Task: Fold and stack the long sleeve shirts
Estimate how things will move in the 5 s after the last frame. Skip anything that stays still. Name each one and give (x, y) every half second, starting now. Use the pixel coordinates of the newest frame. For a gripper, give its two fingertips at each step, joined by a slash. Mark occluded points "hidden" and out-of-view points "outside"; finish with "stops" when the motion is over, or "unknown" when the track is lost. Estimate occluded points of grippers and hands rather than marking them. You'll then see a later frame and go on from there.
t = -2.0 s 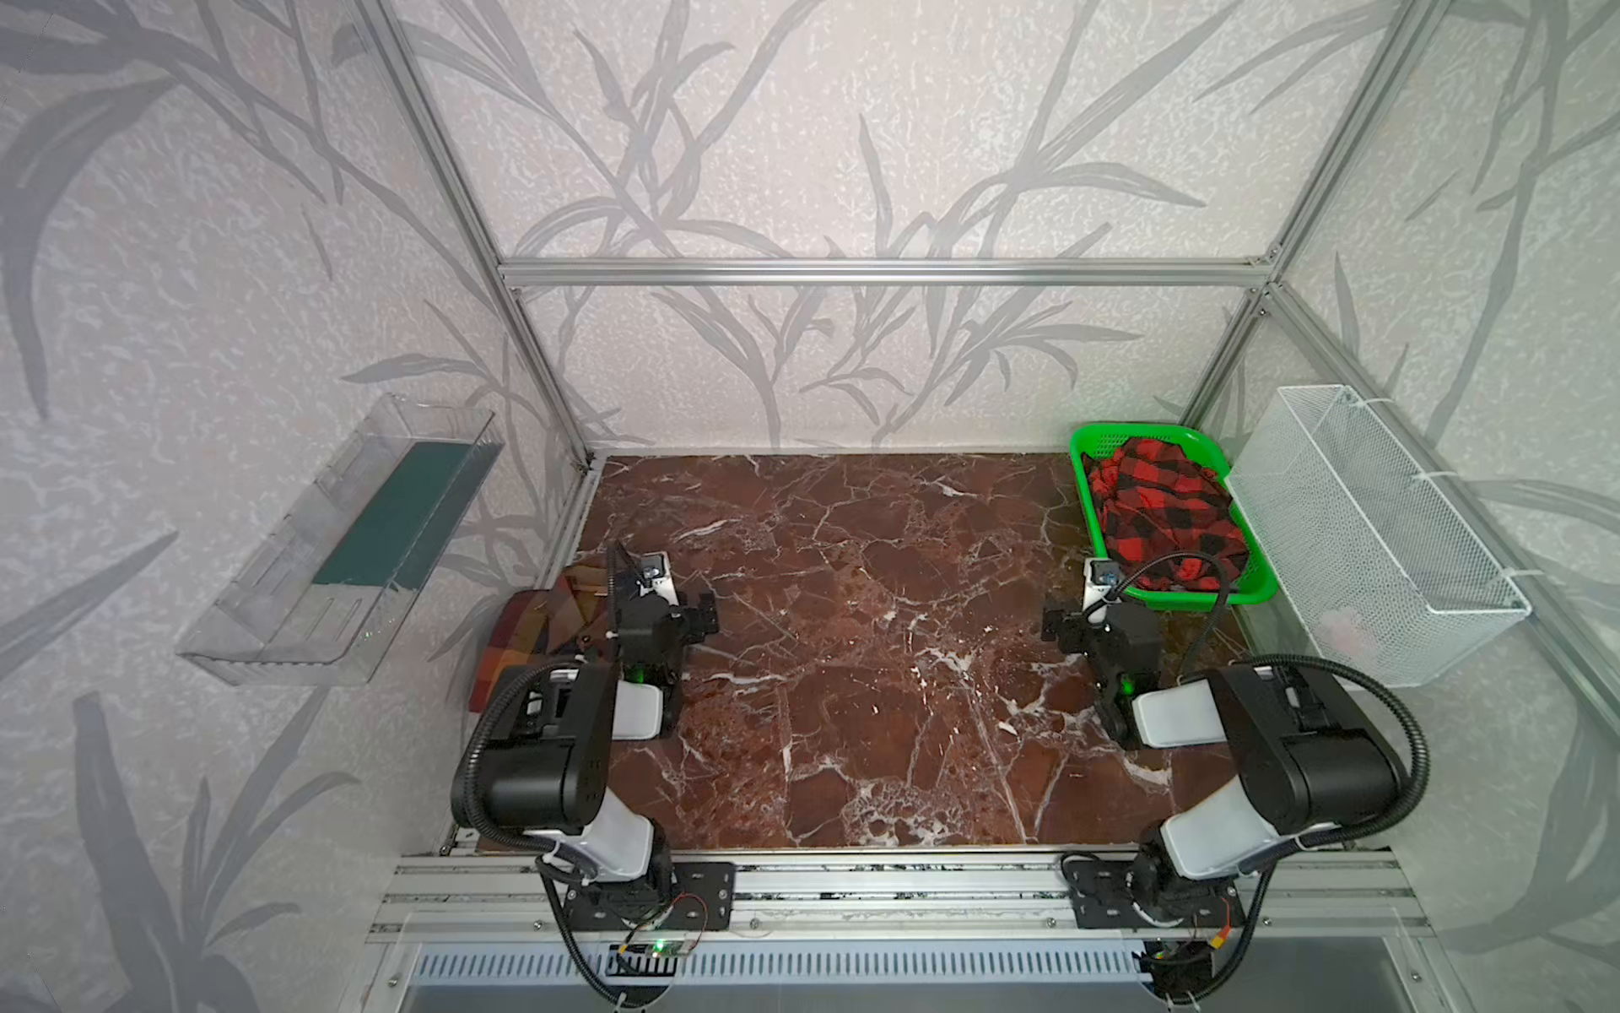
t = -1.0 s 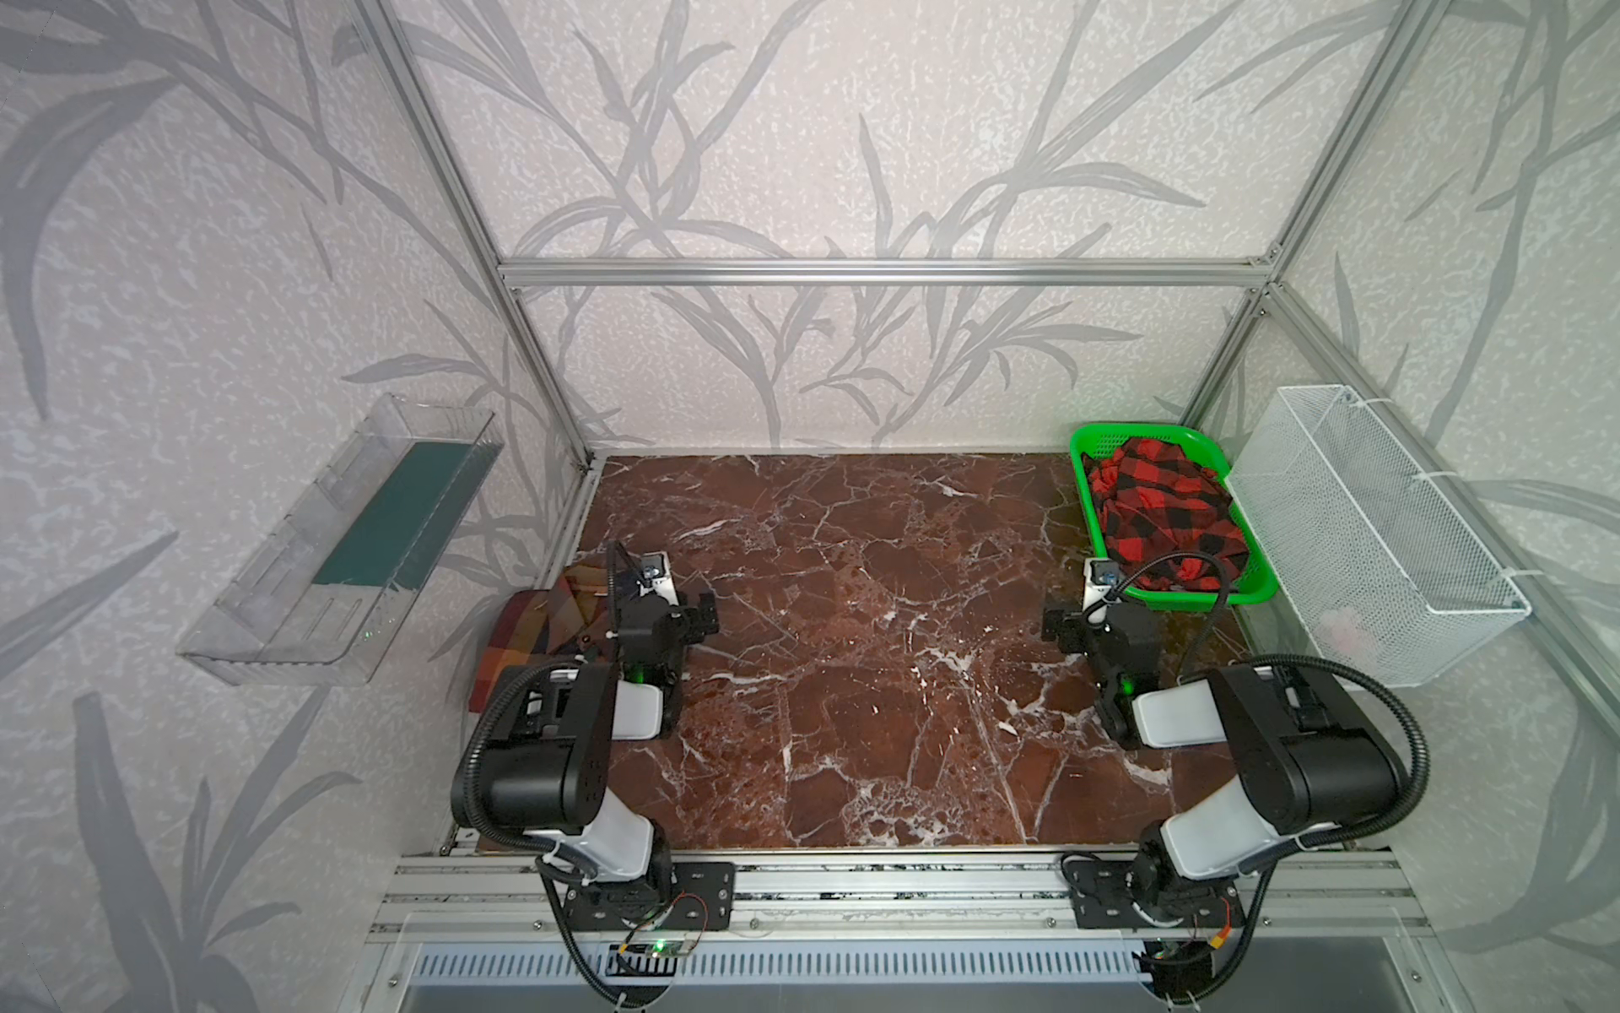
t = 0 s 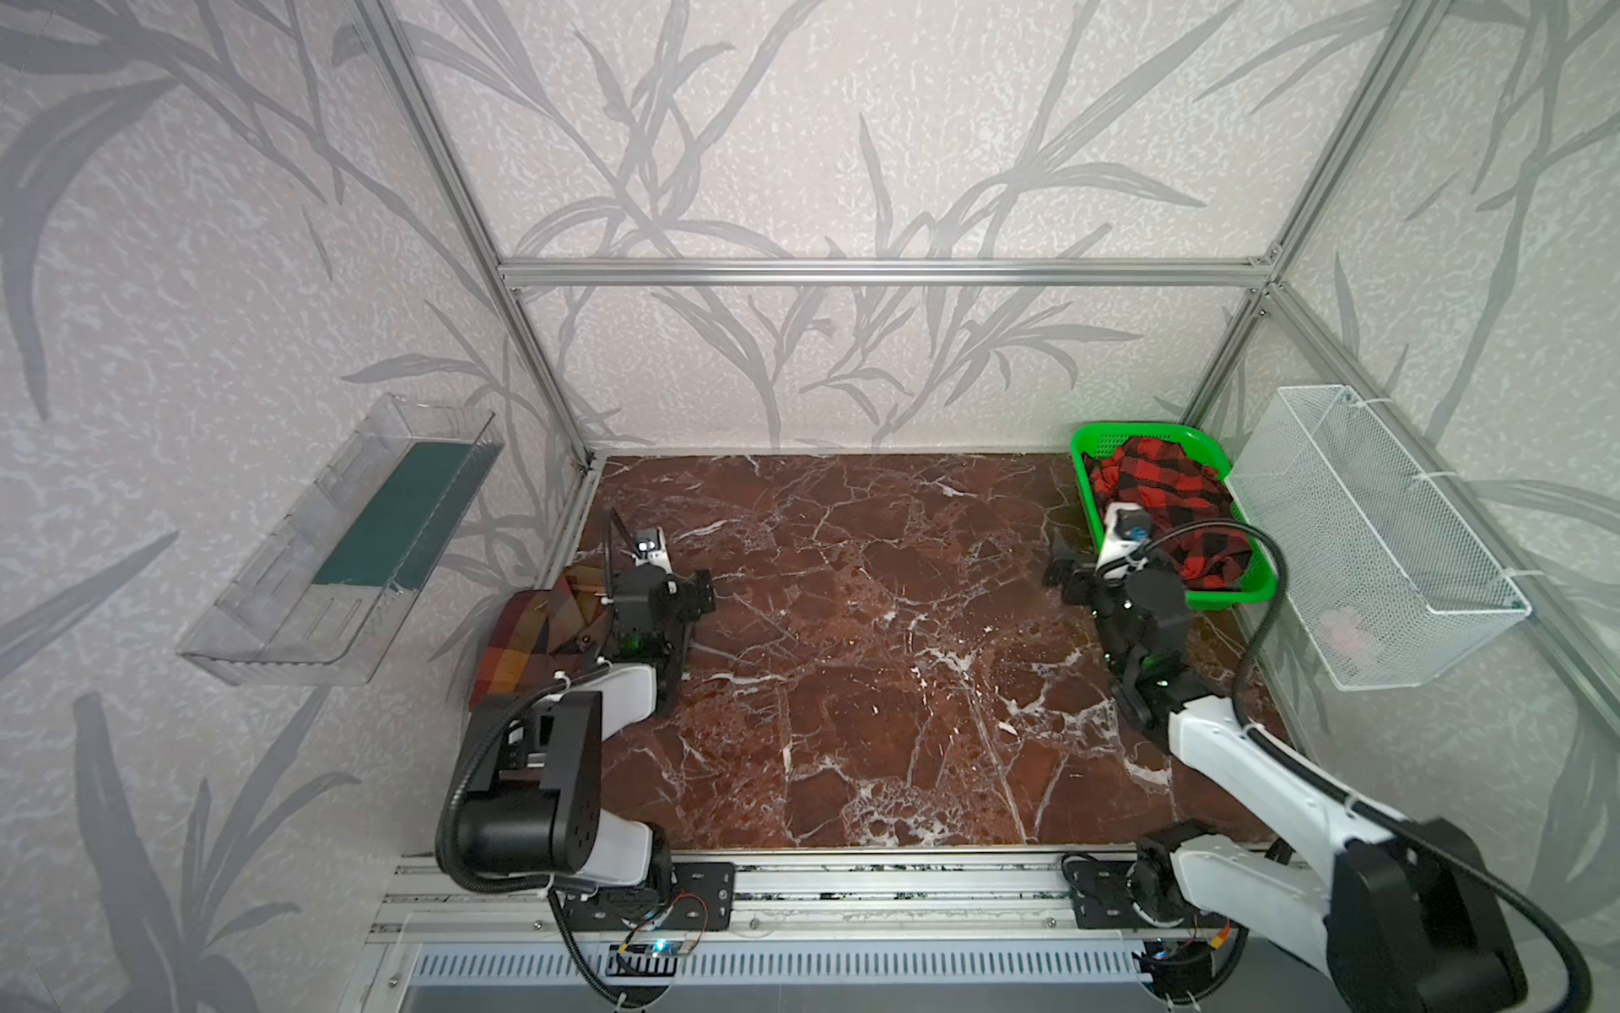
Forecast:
red and black plaid shirt: (1164, 514) (1164, 514) (1164, 514) (1164, 514) (1164, 514) (1163, 511) (1162, 504) (1116, 433) (1007, 463) (930, 558) (891, 612)
left gripper: (706, 572)/(673, 577) (691, 503)/(661, 514) (733, 533)/(707, 548) (750, 551)/(727, 566) (751, 555)/(728, 570) (741, 573)/(717, 593) (737, 590)/(709, 613) (739, 590)/(709, 613) (739, 590)/(709, 613) (788, 642)/(766, 671) (835, 670)/(818, 702)
right gripper: (1053, 547)/(1086, 552) (1072, 496)/(1103, 499) (1090, 502)/(1118, 503) (1098, 511)/(1123, 511) (1106, 513)/(1121, 513) (1124, 482)/(1135, 485) (1139, 441)/(1147, 446) (1162, 329)/(1167, 339) (1043, 294)/(1048, 306) (954, 378)/(959, 389) (910, 426)/(915, 436)

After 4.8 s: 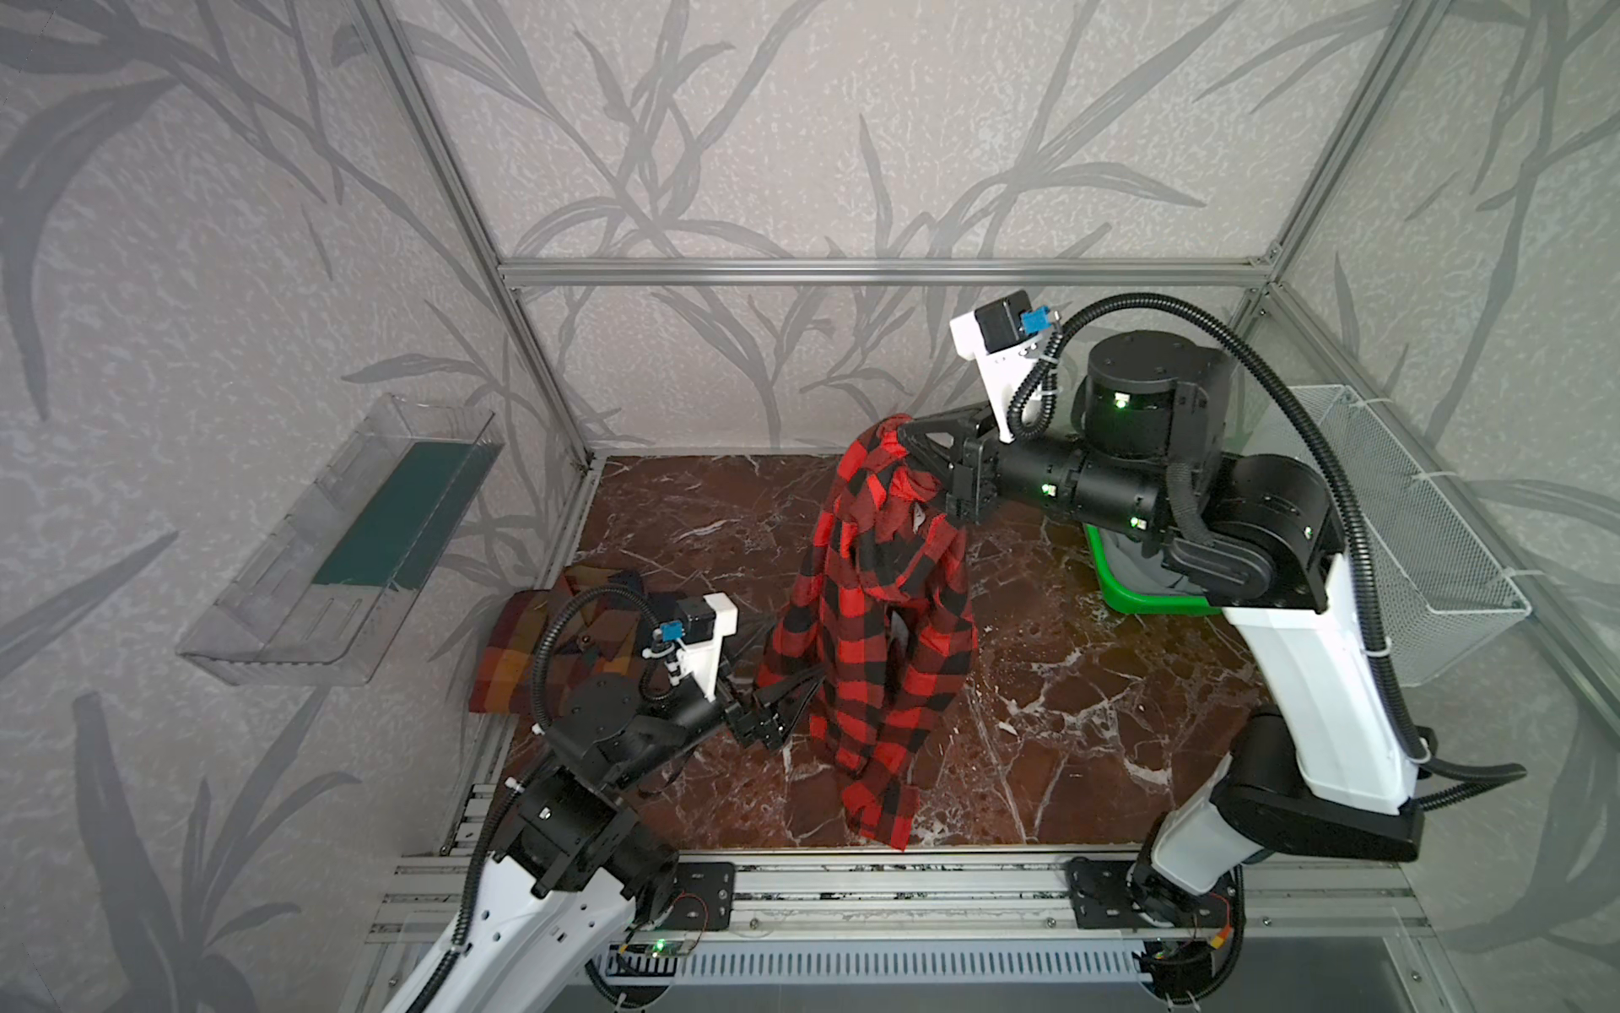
red and black plaid shirt: (883, 615) (904, 607) (924, 598) (910, 600) (896, 602) (873, 621) (858, 634) (856, 636) (856, 637) (849, 630) (871, 641)
left gripper: (818, 674)/(800, 707) (861, 665)/(845, 695) (904, 656)/(891, 684) (816, 547)/(805, 566) (729, 439)/(718, 447) (766, 421)/(756, 424) (815, 429)/(805, 432) (809, 422)/(799, 425) (798, 429)/(788, 431) (787, 433)/(777, 436) (819, 491)/(807, 496)
right gripper: (901, 428)/(906, 438) (924, 423)/(929, 433) (947, 418)/(952, 428) (955, 464)/(960, 475) (964, 511)/(969, 523) (967, 540)/(983, 571) (907, 620)/(930, 661) (812, 690)/(832, 725) (758, 670)/(772, 695) (801, 627)/(811, 640) (914, 583)/(921, 594)

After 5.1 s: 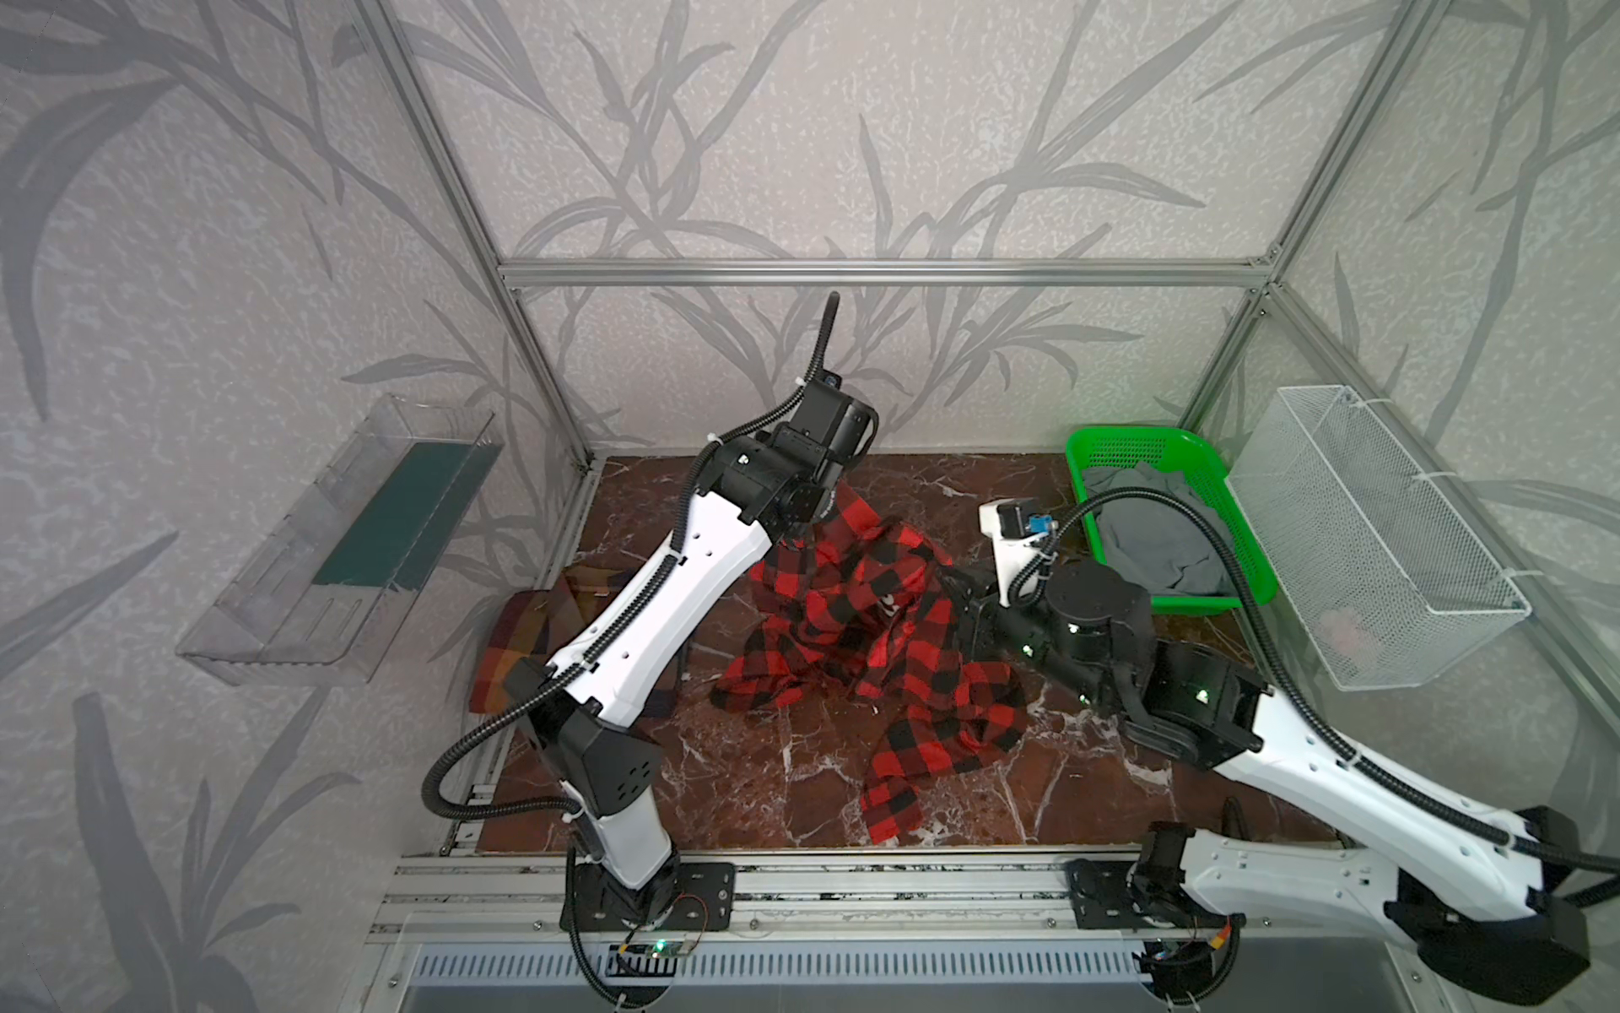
red and black plaid shirt: (881, 648) (909, 653) (934, 655) (952, 653) (967, 651) (965, 651) (950, 603) (931, 537) (909, 375) (878, 420) (887, 491)
left gripper: (833, 512)/(820, 517) (815, 610)/(804, 616) (813, 659)/(803, 667) (832, 636)/(822, 646) (847, 616)/(837, 626) (840, 608)/(832, 618) (808, 540)/(799, 548) (767, 451)/(757, 456) (678, 301)/(668, 306) (570, 342)/(557, 347) (715, 380)/(704, 385)
right gripper: (939, 575)/(947, 585) (1006, 543)/(1012, 553) (1053, 525)/(1058, 535) (1071, 526)/(1076, 536) (1087, 527)/(1092, 537) (1090, 527)/(1095, 537) (1086, 454)/(1088, 465) (1078, 355)/(1076, 367) (1157, 203)/(1149, 220) (1230, 248)/(1218, 271) (1082, 295)/(1078, 309)

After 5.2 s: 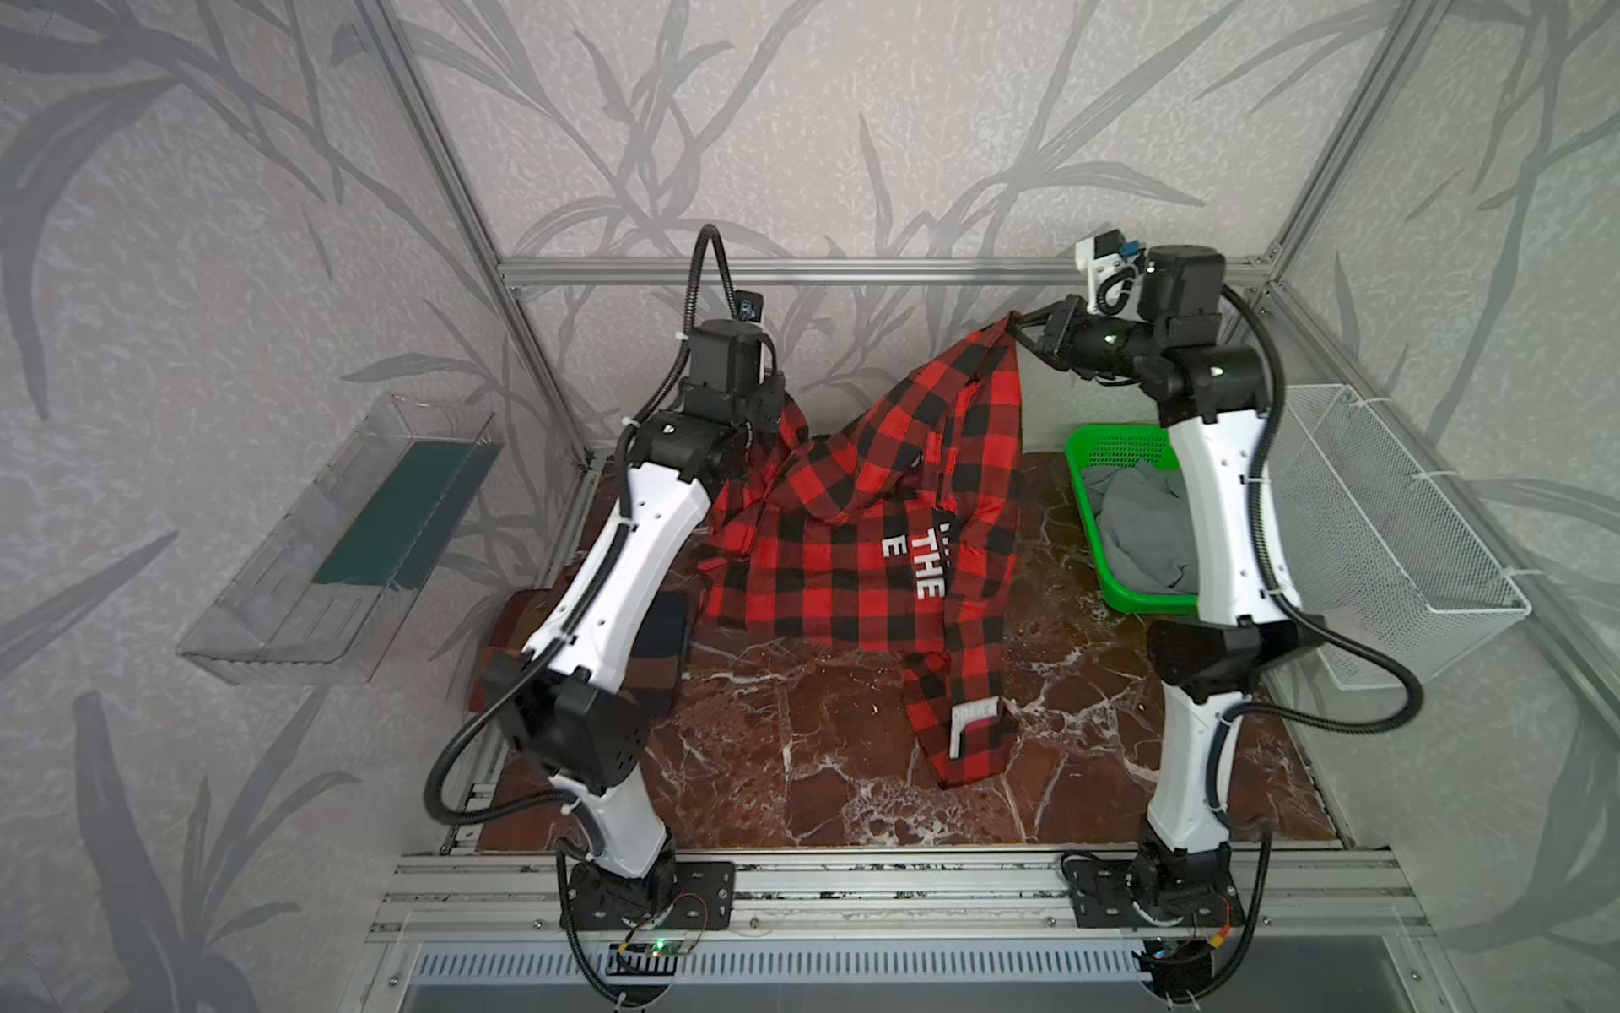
red and black plaid shirt: (891, 524) (906, 352) (944, 454) (933, 626) (936, 693) (934, 709) (921, 714) (919, 714) (917, 714) (900, 696) (886, 686)
left gripper: (782, 398)/(772, 403) (800, 299)/(790, 304) (743, 401)/(732, 406) (799, 600)/(789, 605) (763, 674)/(736, 674) (796, 714)/(703, 696) (809, 675)/(758, 673) (817, 647)/(780, 655) (798, 652)/(778, 658) (777, 626)/(761, 632) (762, 611)/(747, 616)
right gripper: (1012, 317)/(1012, 327) (1023, 246)/(1020, 258) (1125, 310)/(1116, 328) (1044, 607)/(1047, 620) (1073, 705)/(1074, 723) (1089, 691)/(1084, 726) (1027, 610)/(1038, 637) (1020, 582)/(1032, 603) (1014, 580)/(1024, 594) (972, 540)/(982, 546) (928, 513)/(940, 514)

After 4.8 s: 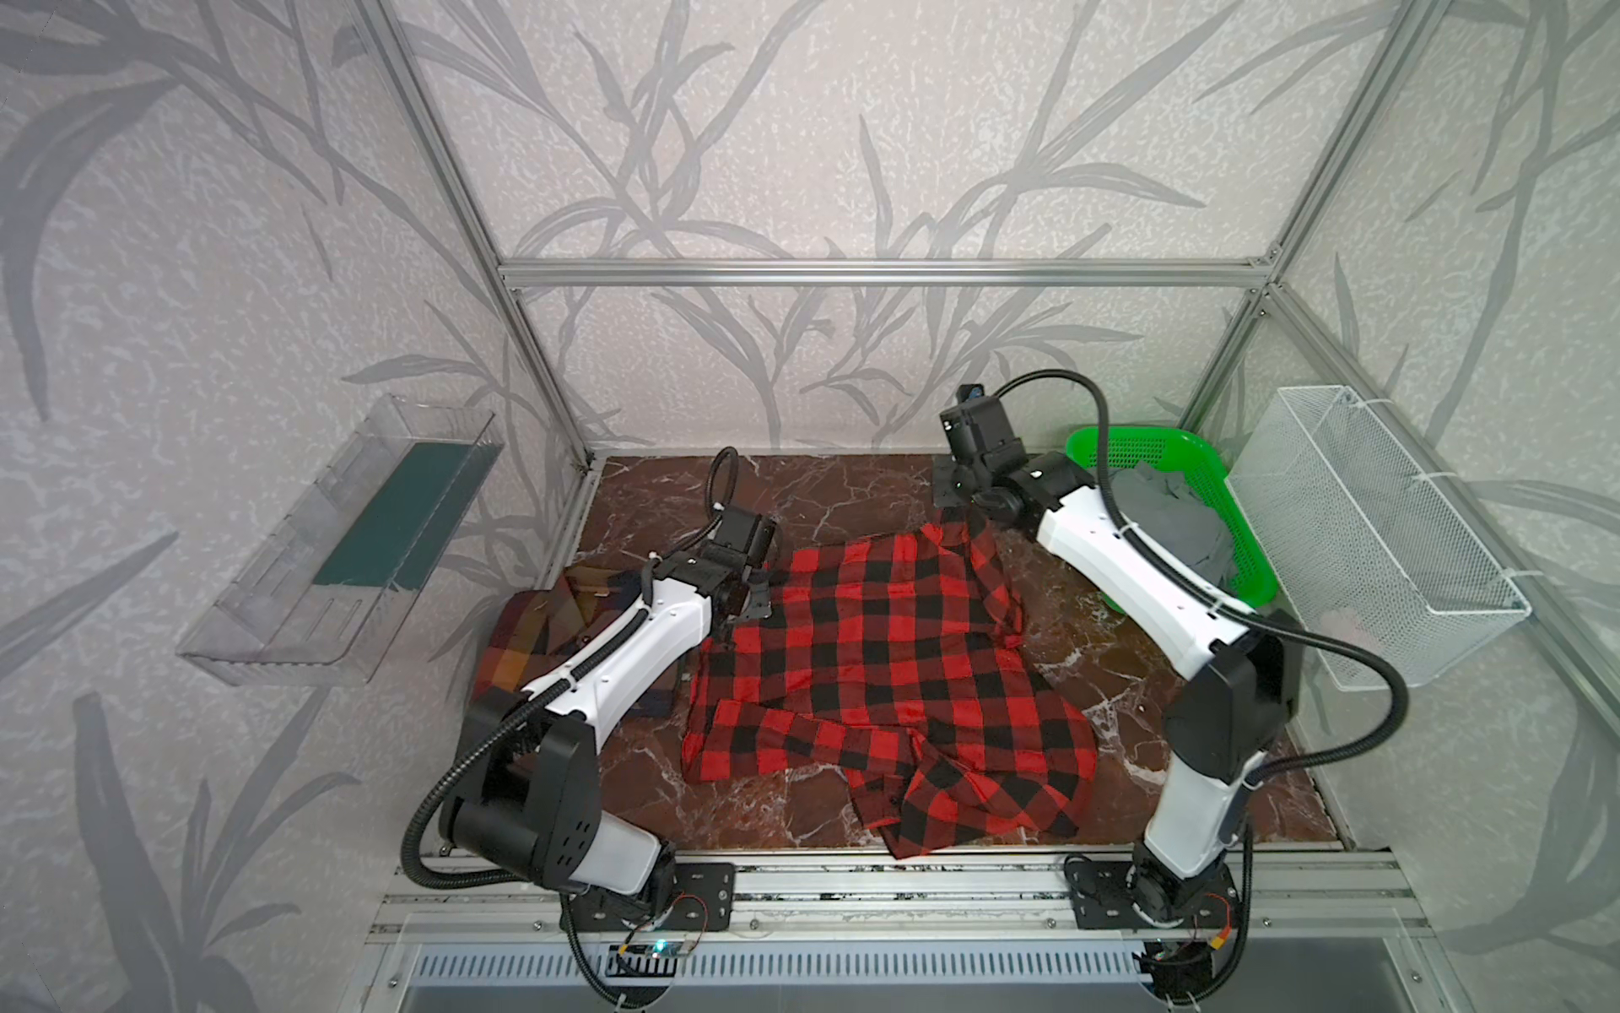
red and black plaid shirt: (888, 684) (883, 689) (883, 689) (883, 683) (870, 642) (861, 620) (861, 620) (861, 620) (861, 623) (862, 625) (868, 639)
left gripper: (764, 608)/(749, 613) (759, 615)/(744, 620) (757, 606)/(740, 612) (765, 583)/(750, 588) (778, 519)/(762, 522) (746, 519)/(725, 525) (729, 593)/(699, 607) (720, 607)/(690, 622) stops
right gripper: (944, 512)/(954, 514) (909, 519)/(924, 520) (952, 582)/(970, 597) (960, 573)/(973, 581) (969, 445)/(980, 453) (961, 479)/(975, 492) (841, 677)/(861, 699) (803, 744)/(826, 764) (824, 752)/(840, 768) (866, 743)/(878, 755) (881, 858)/(899, 869)

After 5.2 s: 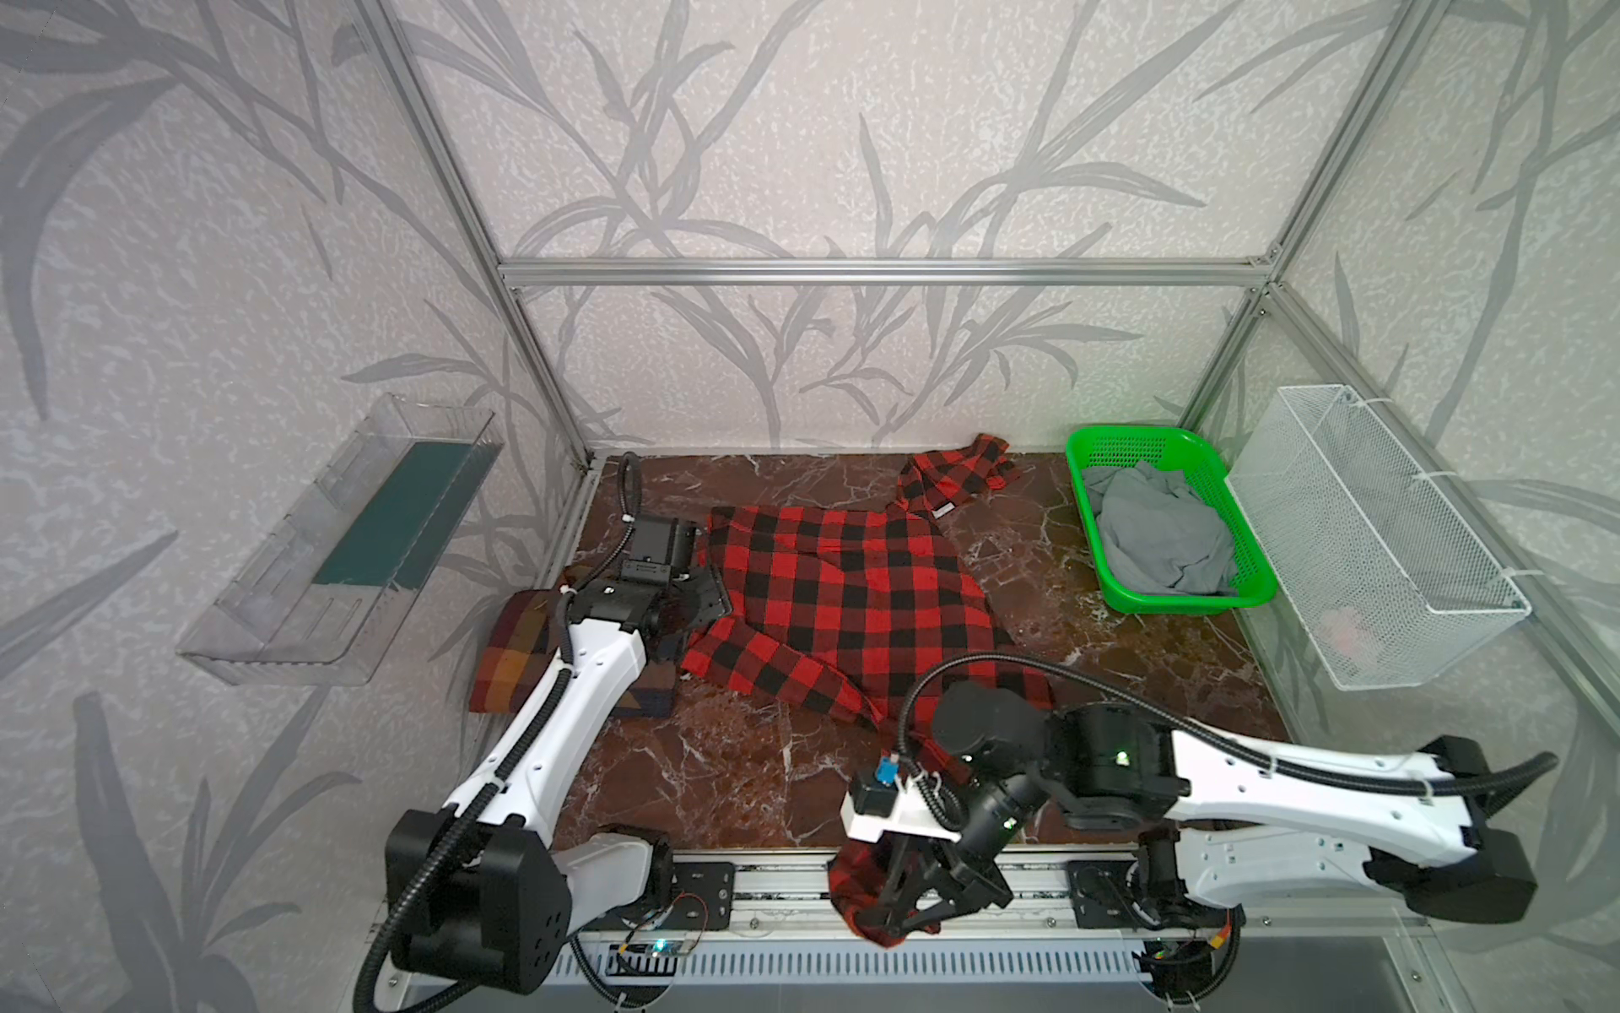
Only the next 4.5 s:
left gripper: (724, 608)/(694, 623) (743, 606)/(708, 621) (770, 605)/(729, 619) (772, 617)/(732, 630) stops
right gripper: (881, 917)/(904, 929) (935, 749)/(957, 768) (978, 587)/(993, 605) (974, 581)/(986, 593) (925, 602)/(937, 611) (843, 640)/(859, 649) (875, 632)/(896, 645) (919, 607)/(937, 620) (925, 597)/(939, 608) (971, 536)/(984, 544)

